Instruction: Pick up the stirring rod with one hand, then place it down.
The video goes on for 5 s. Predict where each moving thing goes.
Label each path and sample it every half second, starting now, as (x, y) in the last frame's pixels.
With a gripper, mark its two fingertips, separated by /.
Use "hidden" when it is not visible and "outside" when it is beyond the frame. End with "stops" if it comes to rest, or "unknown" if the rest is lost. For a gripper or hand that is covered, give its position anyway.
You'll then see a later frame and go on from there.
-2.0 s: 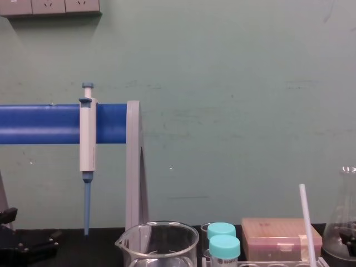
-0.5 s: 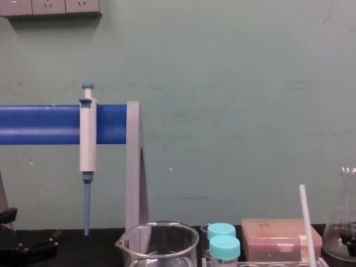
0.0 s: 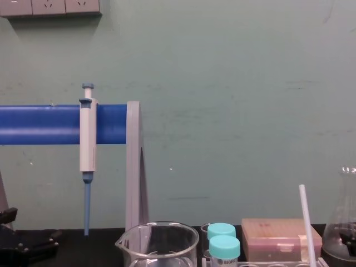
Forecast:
translucent white stirring rod: (312, 259) (312, 259) (312, 259) (312, 259) (312, 259) (312, 259) (310, 259) (308, 258) (306, 247) (303, 218) (303, 174)
right black gripper: (349, 249)/(341, 233) (345, 231)/(353, 225) (313, 224)/(328, 222) (292, 218)/(312, 218) (278, 214)/(300, 215) (280, 214)/(300, 215) (286, 215)/(298, 216) (292, 216)/(296, 215) (293, 206)/(296, 205) (292, 177)/(295, 175) (294, 132)/(298, 130)

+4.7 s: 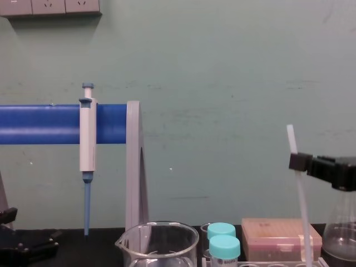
translucent white stirring rod: (302, 203) (304, 154) (304, 126) (303, 129) (303, 131) (303, 130) (303, 129) (304, 129) (306, 130) (316, 152) (320, 181)
right black gripper: (291, 162)/(295, 160) (296, 112)/(300, 110) (297, 83)/(301, 81) (294, 87)/(299, 84) (294, 88)/(299, 85) (295, 87)/(300, 84) (296, 86)/(300, 83) (297, 85)/(302, 83) (299, 85)/(304, 83) (311, 104)/(316, 102) (315, 132)/(320, 130)

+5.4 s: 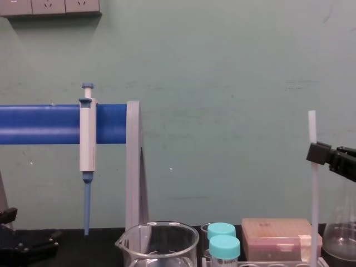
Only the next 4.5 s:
translucent white stirring rod: (315, 200) (313, 222) (311, 238) (311, 249) (311, 248) (299, 256) stops
right black gripper: (310, 152)/(315, 149) (305, 177)/(310, 174) (302, 194)/(306, 190) (298, 207)/(302, 204) (297, 208)/(302, 204) (289, 211)/(301, 199) (291, 204)/(313, 188) (335, 221)/(346, 214) (348, 260)/(341, 252) (349, 259)/(342, 251)

